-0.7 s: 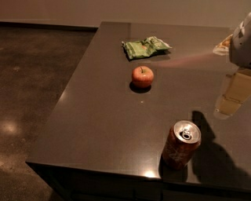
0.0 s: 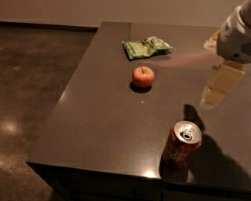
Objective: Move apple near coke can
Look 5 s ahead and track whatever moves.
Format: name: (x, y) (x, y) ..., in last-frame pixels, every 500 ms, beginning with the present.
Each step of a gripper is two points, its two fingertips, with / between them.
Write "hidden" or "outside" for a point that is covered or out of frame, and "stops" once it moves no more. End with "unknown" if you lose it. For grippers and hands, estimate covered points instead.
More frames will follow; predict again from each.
red apple: (142, 77) (142, 77) (142, 77) (142, 77) (142, 77) (142, 77) (141, 78) (141, 79) (149, 76) (161, 74) (176, 81)
robot gripper: (206, 106)/(206, 46) (185, 100)/(189, 48) (163, 94)/(173, 50) (146, 91)/(159, 53) (139, 93)/(151, 59) (133, 94)/(145, 64) (134, 91)/(143, 69) (136, 89)/(142, 71) (145, 87)/(150, 68) (159, 85)/(161, 64) (176, 93)/(174, 70)

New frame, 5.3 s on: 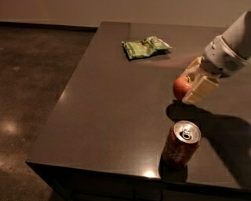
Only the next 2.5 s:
red apple: (186, 88) (190, 101) (187, 112) (182, 122) (178, 125) (177, 124)
red coke can: (182, 145) (182, 145) (180, 146) (177, 148) stops
robot gripper: (187, 101)/(181, 77) (195, 117)/(183, 89) (195, 129)/(179, 99) (191, 139)/(172, 109) (188, 142)/(167, 112) (187, 141)/(166, 111)

